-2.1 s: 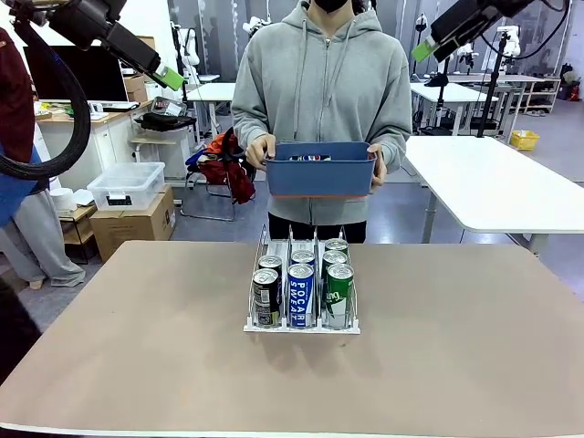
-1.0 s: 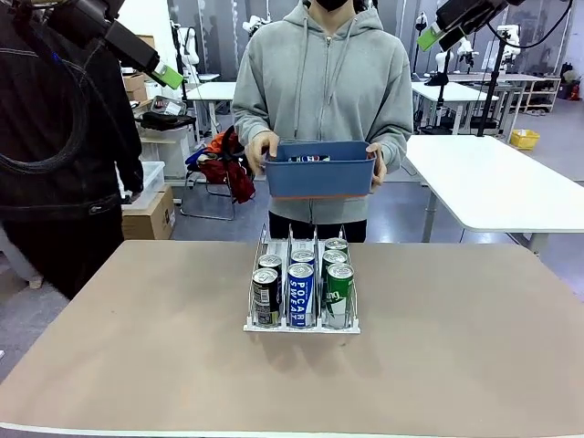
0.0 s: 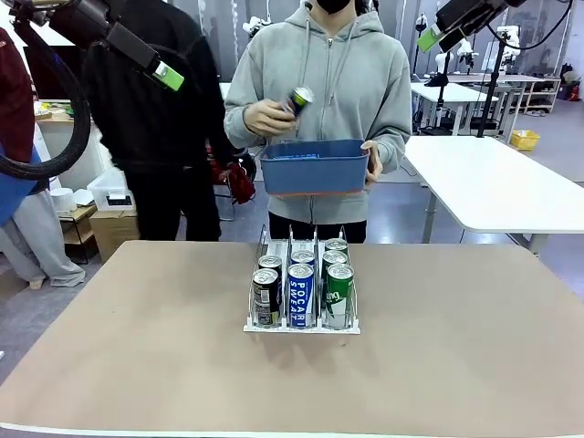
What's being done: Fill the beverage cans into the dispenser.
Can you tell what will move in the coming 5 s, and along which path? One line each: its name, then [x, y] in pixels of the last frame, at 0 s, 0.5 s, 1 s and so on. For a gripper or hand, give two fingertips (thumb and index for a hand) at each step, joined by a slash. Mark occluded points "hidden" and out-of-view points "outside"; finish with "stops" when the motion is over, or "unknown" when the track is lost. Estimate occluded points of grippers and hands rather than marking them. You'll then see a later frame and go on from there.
black soda can: [291, 108] [227, 99] [204, 100] [208, 107] [213, 115] stops
blue Pocari Sweat can: [297, 163] [280, 158] [278, 157] [285, 158] [292, 159] stops
blue plastic bin: [315, 167] [299, 164] [297, 164] [305, 165] [312, 167] stops
hand on the left: [287, 107]/[295, 117] [236, 98]/[219, 112] [219, 98]/[192, 114] [225, 105]/[198, 122] [231, 112]/[203, 130] [232, 113]/[205, 132] [232, 113]/[206, 133] [233, 112]/[206, 132] [233, 110]/[206, 130] stops
hand on the right: [362, 147]/[368, 177] [347, 148]/[351, 178] [345, 149]/[349, 179] [353, 150]/[357, 180] [362, 150]/[365, 181] stops
robot's left gripper: [179, 85]/[170, 82] [179, 85]/[170, 82] [179, 85]/[170, 82] [179, 85]/[170, 82] [179, 85]/[170, 82] [177, 89]/[167, 84] [180, 98]/[167, 86] [197, 100]/[180, 85] [210, 106]/[194, 92] [217, 111]/[201, 98] [219, 114]/[204, 101]

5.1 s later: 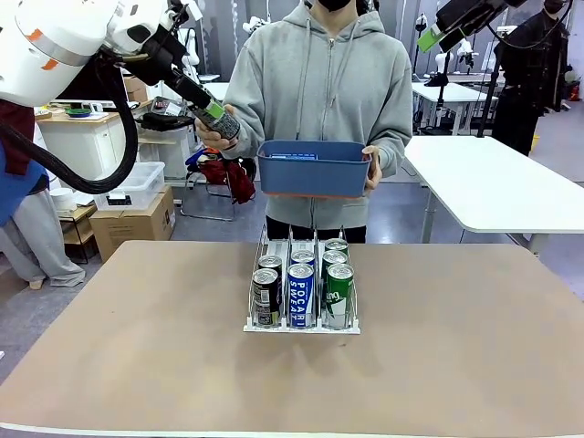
black soda can: [213, 114] [214, 117] [214, 118] [212, 117] [213, 116] [213, 117] [214, 119] [214, 122] [214, 127] [215, 144] [217, 170]
hand on the left: [229, 108]/[204, 128] [232, 110]/[207, 131] [230, 112]/[206, 133] [229, 112]/[205, 132] [229, 111]/[205, 131] [231, 108]/[201, 133] [247, 119]/[217, 153] [260, 147]/[259, 178] [262, 148]/[261, 178] [269, 149]/[266, 178] [271, 148]/[268, 176]
hand on the right: [363, 151]/[367, 182] [363, 151]/[367, 182] [362, 149]/[366, 180] [362, 149]/[366, 180] [362, 150]/[365, 181] [359, 150]/[362, 181] [356, 146]/[361, 177] [354, 143]/[359, 174] [357, 145]/[361, 176] [362, 148]/[365, 178] [364, 148]/[366, 177]
robot's left gripper: [220, 114]/[204, 101] [218, 113]/[214, 110] [218, 116]/[208, 107] [216, 114]/[206, 106] [217, 113]/[207, 105] [217, 114]/[207, 106] [218, 114]/[207, 106] [217, 120]/[208, 111] [216, 123]/[207, 115] [218, 136]/[214, 126] [197, 173]/[205, 157]

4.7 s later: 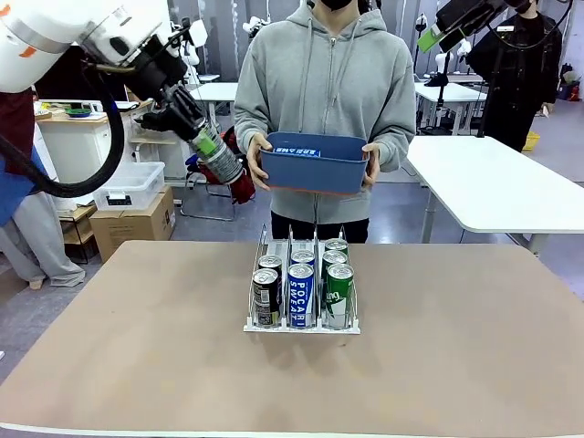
black soda can: [215, 155] [218, 180] [220, 205] [224, 224] [234, 247] [247, 277] [253, 289] [256, 293] [259, 290] [263, 282] [261, 285]
black soda can: [266, 297] [266, 297] [266, 297] [266, 297] [266, 297] [266, 297] [266, 297] [267, 296] [268, 290] [269, 281] [266, 277]
black soda can: [270, 283] [270, 283] [270, 283] [270, 283] [270, 283] [270, 283] [270, 283] [270, 282] [271, 277] [272, 269] [272, 265]
robot's left gripper: [211, 150]/[213, 137] [201, 191]/[209, 174] [226, 221]/[219, 206] [227, 221]/[222, 206] [243, 249]/[232, 235] [255, 283]/[245, 267] [260, 287]/[249, 271] [261, 291]/[249, 275] [267, 289]/[254, 275] [272, 276]/[258, 264] [268, 285]/[255, 273]

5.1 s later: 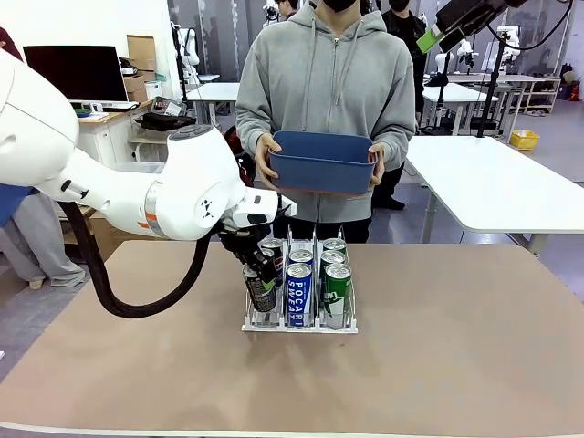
black soda can: [260, 287] [262, 296] [264, 297] stops
blue Pocari Sweat can: hidden hidden hidden hidden hidden hidden hidden hidden hidden [309, 107] [288, 74]
hand on the left: [280, 150]/[276, 176] [279, 150]/[276, 176] [279, 149]/[276, 176] [279, 149]/[276, 175] [279, 149]/[276, 175] [279, 151]/[276, 175] [276, 130]/[281, 142] [294, 146]/[295, 157] [297, 128]/[304, 139] [294, 107]/[308, 115] [274, 84]/[289, 86]
robot's left gripper: [268, 285]/[255, 273] [272, 292]/[255, 277] [268, 280]/[246, 261] [263, 272]/[240, 251] [264, 273]/[241, 252] [265, 271]/[244, 251] [222, 207]/[212, 194] [200, 123]/[195, 110] [172, 80]/[161, 66] [161, 73]/[148, 59] [163, 74]/[150, 59]

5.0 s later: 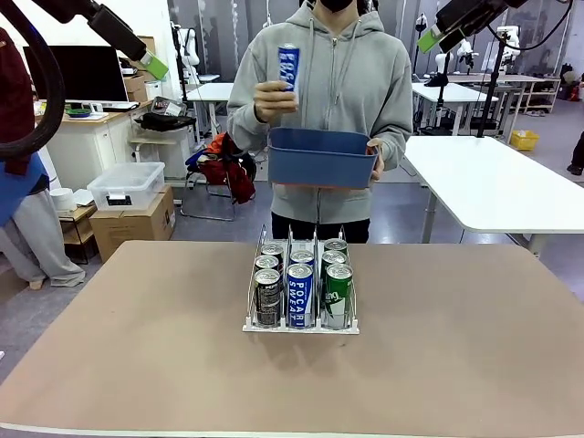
blue Pocari Sweat can: [288, 74] [224, 84] [224, 92] [224, 101] [226, 103] [226, 105] [214, 110] [209, 110] [206, 109] stops
hand on the left: [274, 84]/[289, 86] [249, 92]/[223, 101] [249, 100]/[221, 112] [248, 107]/[220, 122] [251, 108]/[222, 125] [252, 108]/[223, 126] [242, 111]/[212, 131] [236, 111]/[206, 131] [232, 110]/[203, 130] stops
robot's left gripper: [163, 74]/[150, 59] [163, 74]/[150, 59] [163, 74]/[150, 59] [163, 74]/[150, 59] [163, 74]/[150, 59] [162, 76]/[150, 60] [162, 77]/[150, 61] [175, 81]/[162, 62] [187, 87]/[172, 66] [192, 96]/[177, 77] [198, 103]/[181, 87]

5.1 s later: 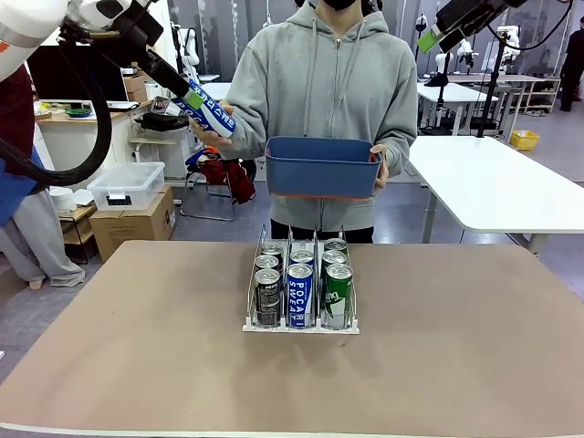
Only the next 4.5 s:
blue plastic bin: [322, 168] [322, 167] [321, 166] [321, 167] [321, 166] [320, 166] [319, 165] [318, 163] [307, 159] [296, 166]
hand on the left: [231, 109]/[201, 128] [231, 109]/[201, 129] [232, 110]/[202, 130] [229, 111]/[199, 130] [227, 112]/[197, 131] [226, 113]/[197, 131] [225, 113]/[196, 132] [225, 114]/[196, 132] [220, 87]/[164, 123] [239, 154]/[251, 183]
hand on the right: [371, 151]/[376, 182] [370, 150]/[375, 181] [370, 149]/[375, 180] [370, 150]/[374, 181] [370, 150]/[374, 181] [369, 150]/[374, 181] [368, 150]/[372, 181] [367, 149]/[370, 180] [357, 144]/[360, 176] [344, 148]/[349, 179]
robot's left gripper: [199, 105]/[182, 89] [203, 106]/[185, 92] [203, 105]/[195, 99] [197, 104]/[196, 103] [199, 107]/[187, 98] stops

